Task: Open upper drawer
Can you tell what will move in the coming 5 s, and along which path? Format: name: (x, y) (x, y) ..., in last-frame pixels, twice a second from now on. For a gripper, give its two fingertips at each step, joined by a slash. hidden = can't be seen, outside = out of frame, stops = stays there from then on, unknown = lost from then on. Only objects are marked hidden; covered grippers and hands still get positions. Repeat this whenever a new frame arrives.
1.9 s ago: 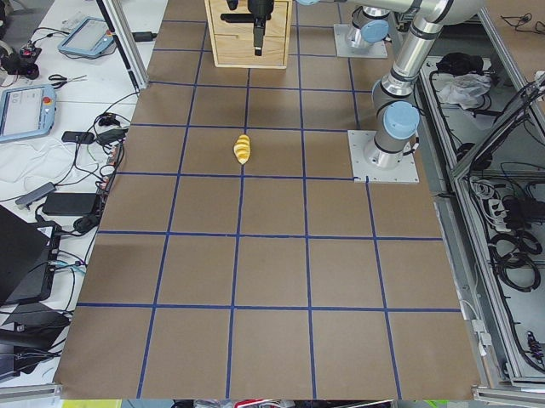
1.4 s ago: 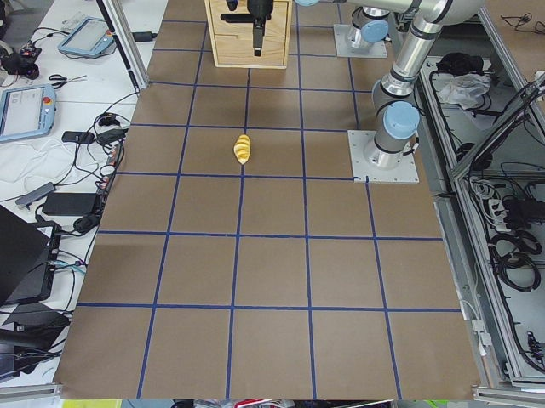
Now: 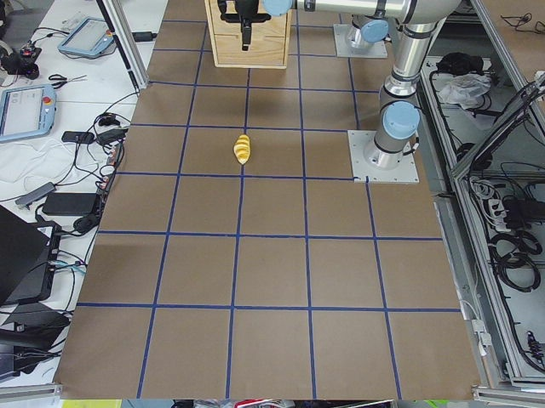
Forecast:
black robot gripper: (245, 50)/(245, 43) (247, 44)/(247, 37) (249, 37)/(249, 32) (251, 33)/(251, 27) (252, 33)/(252, 28) (252, 34)/(252, 29) (253, 36)/(253, 30) (253, 38)/(253, 32) (251, 39)/(251, 33) stops

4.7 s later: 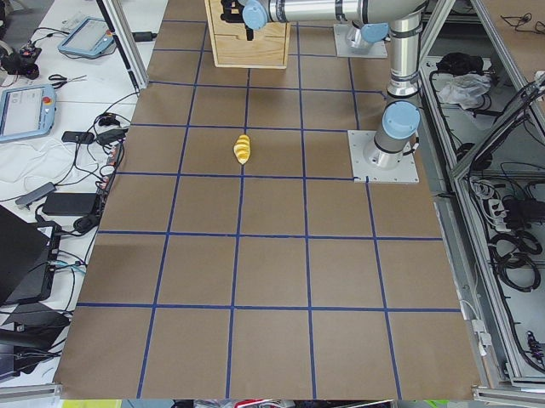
black robot gripper: (250, 40)/(250, 35) (248, 42)/(248, 36) (247, 44)/(247, 38) (244, 46)/(244, 40) (241, 48)/(241, 42) (240, 50)/(240, 44) stops

